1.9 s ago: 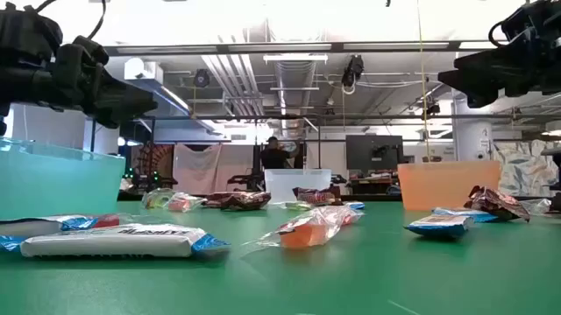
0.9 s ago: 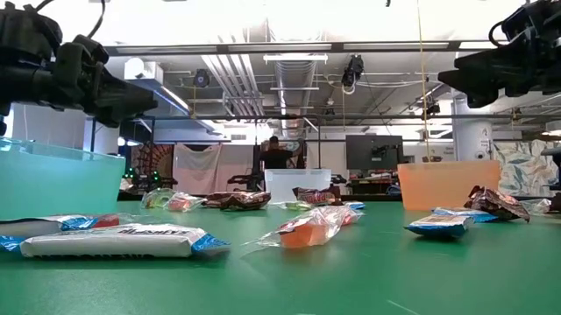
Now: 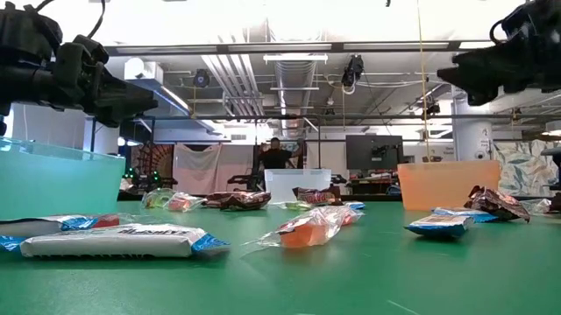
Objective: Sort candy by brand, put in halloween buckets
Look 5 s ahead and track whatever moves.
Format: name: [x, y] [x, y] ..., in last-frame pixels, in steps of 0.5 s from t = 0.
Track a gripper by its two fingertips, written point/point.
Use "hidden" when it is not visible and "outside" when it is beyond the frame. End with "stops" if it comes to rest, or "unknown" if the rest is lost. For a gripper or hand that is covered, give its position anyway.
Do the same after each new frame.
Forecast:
brown wrapped chocolate bar: [224, 200] [224, 200] [224, 200] [224, 200] [224, 200] [224, 200] [228, 192] [257, 150] [286, 108] [295, 158] hidden
robot's left gripper: [157, 103]/[153, 96] [147, 34]/[138, 16] [153, 43]/[145, 25] [181, 65]/[176, 50] [221, 133]/[220, 131] [234, 185]/[235, 188] [226, 197]/[226, 199] [237, 167]/[237, 167] [281, 105]/[281, 105] [293, 150]/[294, 150] [281, 116]/[282, 114]
robot's right gripper: [450, 69]/[437, 81] [432, 46]/[428, 69] [416, 23]/[407, 43] [402, 55]/[404, 69] [402, 70]/[406, 79] [400, 67]/[405, 77] [400, 67]/[405, 78] [400, 67]/[405, 78] [399, 67]/[404, 79] [398, 71]/[404, 82] [392, 67]/[399, 82]

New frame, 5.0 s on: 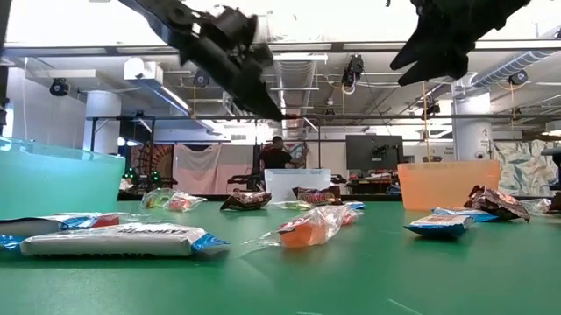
white and blue Hershey's bar: [439, 226] [439, 226] [439, 226] [435, 223] [425, 216] [410, 182] [429, 124] hidden hidden hidden hidden
robot's left gripper: [281, 116]/[282, 114] [251, 61]/[250, 55] [240, 15]/[235, 2] [241, 6]/outside [249, 14]/outside [250, 12]/outside [247, 8]/outside [240, 31]/[233, 22] [204, 76]/[196, 67] [205, 98]/[199, 98] [189, 150]/[176, 153]
robot's right gripper: [392, 67]/[399, 82] [417, 99]/[412, 111] [469, 124]/[429, 132] [475, 216]/[422, 206] [449, 221]/[427, 217] [425, 183]/[420, 183] [425, 108]/[426, 108] [455, 142]/[461, 141] [426, 121]/[435, 124] [389, 86]/[397, 96] [384, 91]/[390, 97]

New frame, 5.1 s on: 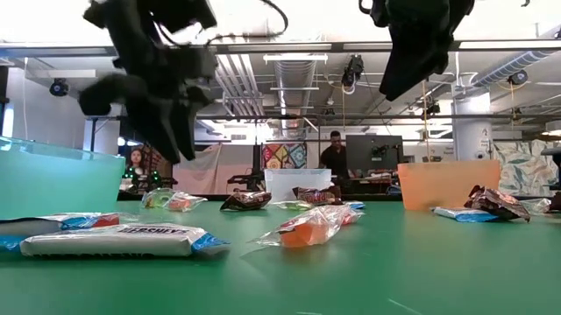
orange gummy in clear wrapper: [182, 203] [182, 203] [184, 204] [192, 189] [143, 121] hidden hidden hidden hidden hidden hidden
green gummy in clear wrapper: [161, 199] [161, 199] [161, 199] [161, 199] [161, 199] [161, 199] [161, 199] [161, 199] [161, 199] [161, 199] [161, 176]
robot's left gripper: [191, 160]/[179, 163] [199, 187]/[187, 191] [195, 200]/[189, 202] [199, 185]/[199, 185] [155, 108]/[155, 108] [49, 100]/[47, 99] [93, 113]/[81, 109] [173, 129]/[170, 131] [178, 170]/[177, 171] [170, 197]/[167, 202] [172, 201]/[172, 201]

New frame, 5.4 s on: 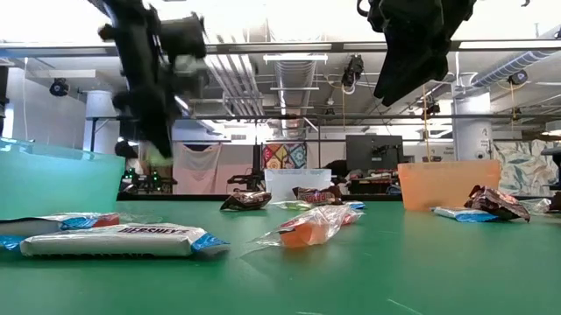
brown wrapped chocolate bar: [317, 196] [317, 196] [317, 196] [317, 196] [317, 196] [317, 196] [317, 196] [319, 197] [305, 141] [299, 134] [297, 140]
robot's left gripper: [169, 155]/[169, 155] [72, 70]/[72, 70] outside [54, 121]/[32, 118] [154, 37]/[141, 36] [161, 34]/[152, 32] [160, 30]/[151, 27] stops
robot's right gripper: [378, 95]/[385, 103] [373, 92]/[381, 101] [368, 87]/[376, 97] [368, 87]/[376, 97] [342, 78]/[354, 90] [327, 130]/[340, 136] [330, 179]/[342, 180] [332, 198]/[338, 198] [323, 147]/[323, 147] [312, 128]/[312, 128] [316, 144]/[316, 143]

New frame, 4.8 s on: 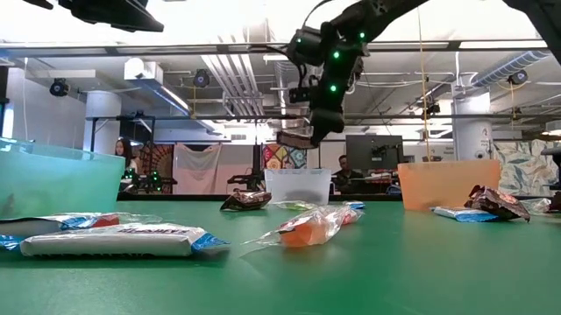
red gummy in clear wrapper: [339, 216] [339, 216] [339, 216] [339, 216] [338, 217] [279, 178] [178, 117] [89, 83] [88, 94] [84, 93] [84, 118]
robot's left gripper: [162, 27]/[153, 24] [162, 27]/[154, 24] [162, 28]/[154, 24] [170, 35]/[162, 32] [171, 35]/[163, 31] [171, 35]/[163, 31] outside outside outside outside outside
robot's right gripper: [316, 143]/[316, 143] [313, 137]/[315, 133] [313, 90]/[317, 97] [331, 93]/[325, 101] [340, 177]/[332, 179] [345, 214]/[341, 213] [171, 98]/[171, 99] [112, 94]/[112, 94] [115, 106]/[115, 106] [107, 107]/[107, 107] [108, 121]/[108, 122]

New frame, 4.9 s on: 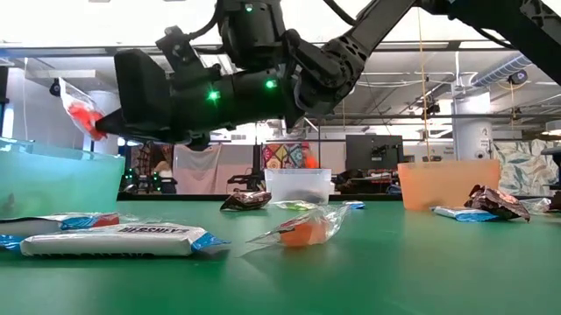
red gummy in clear wrapper: [84, 115] [82, 132] hidden hidden hidden hidden hidden hidden hidden hidden hidden
white and blue Hershey's bar: [114, 241] [114, 241] [114, 241] [114, 241] [114, 241] [114, 241] [114, 241] [116, 241] [153, 208] [186, 166] hidden
robot's left gripper: outside outside outside outside [160, 47]/[142, 37] [128, 109]/[61, 94] [158, 195]/[59, 206] [159, 243]/[100, 265] [163, 225]/[147, 231] [205, 97]/[193, 96] outside
robot's right gripper: [108, 120]/[108, 120] [105, 124]/[110, 126] [104, 120]/[116, 125] outside/[264, 8] outside outside outside outside outside outside outside

